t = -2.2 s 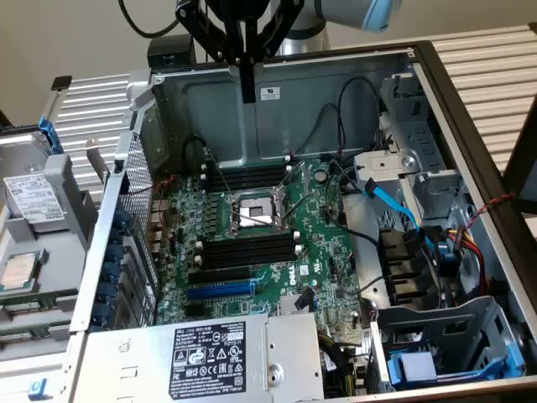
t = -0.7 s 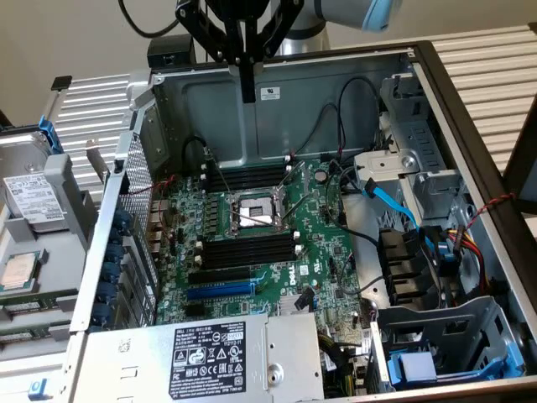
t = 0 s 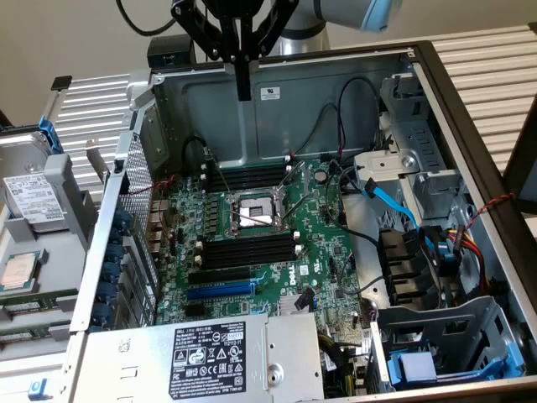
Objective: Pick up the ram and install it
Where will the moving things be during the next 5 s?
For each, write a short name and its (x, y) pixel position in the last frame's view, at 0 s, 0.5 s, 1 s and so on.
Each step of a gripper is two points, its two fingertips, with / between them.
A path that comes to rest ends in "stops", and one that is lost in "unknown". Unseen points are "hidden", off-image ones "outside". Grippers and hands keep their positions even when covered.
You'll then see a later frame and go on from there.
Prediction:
black robot gripper: (242, 101)/(248, 101) (225, 103)/(232, 103) (209, 105)/(216, 105) (192, 107)/(199, 107) (172, 109)/(179, 109) (152, 112)/(159, 111) (132, 114)/(138, 113) (111, 117)/(118, 116) (91, 122)/(98, 120) (71, 128)/(77, 127) (51, 134)/(56, 132)

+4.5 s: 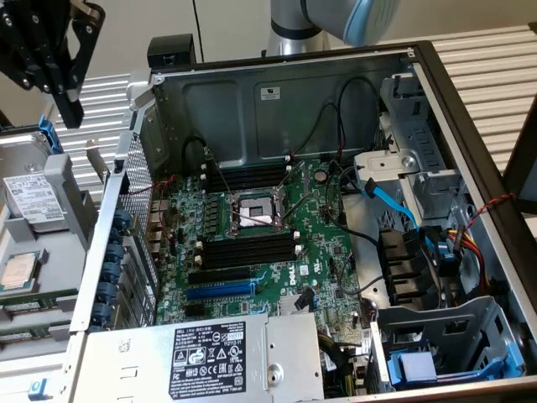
black robot gripper: (71, 128)/(77, 127) (51, 134)/(56, 132) (31, 139)/(36, 137) (12, 144)/(15, 142) (0, 147)/(3, 145) outside outside outside outside outside outside

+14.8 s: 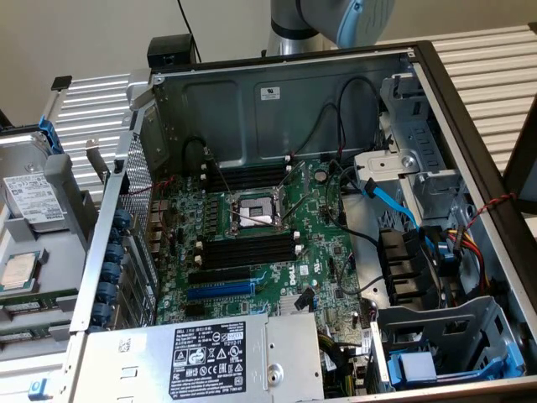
black robot gripper: outside outside outside outside outside outside outside (0, 254)/(3, 227) (0, 263)/(6, 236) (0, 269)/(8, 242) (0, 271)/(8, 244)

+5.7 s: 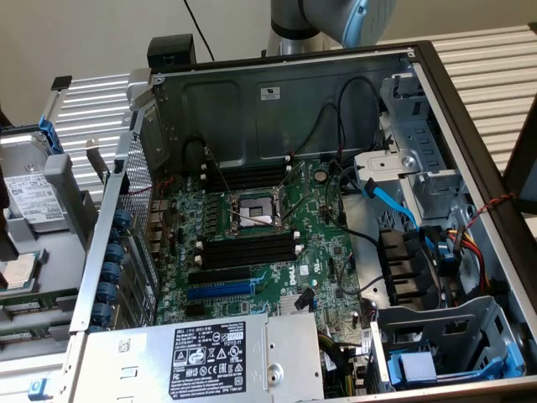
black robot gripper: (3, 288)/(11, 259) (7, 295)/(15, 266) (11, 301)/(18, 273) (14, 308)/(22, 280) (21, 318)/(26, 288) (27, 330)/(30, 297) (32, 335)/(34, 303) (34, 338)/(37, 308) (36, 341)/(39, 312) (37, 343)/(41, 315) (38, 345)/(42, 317)

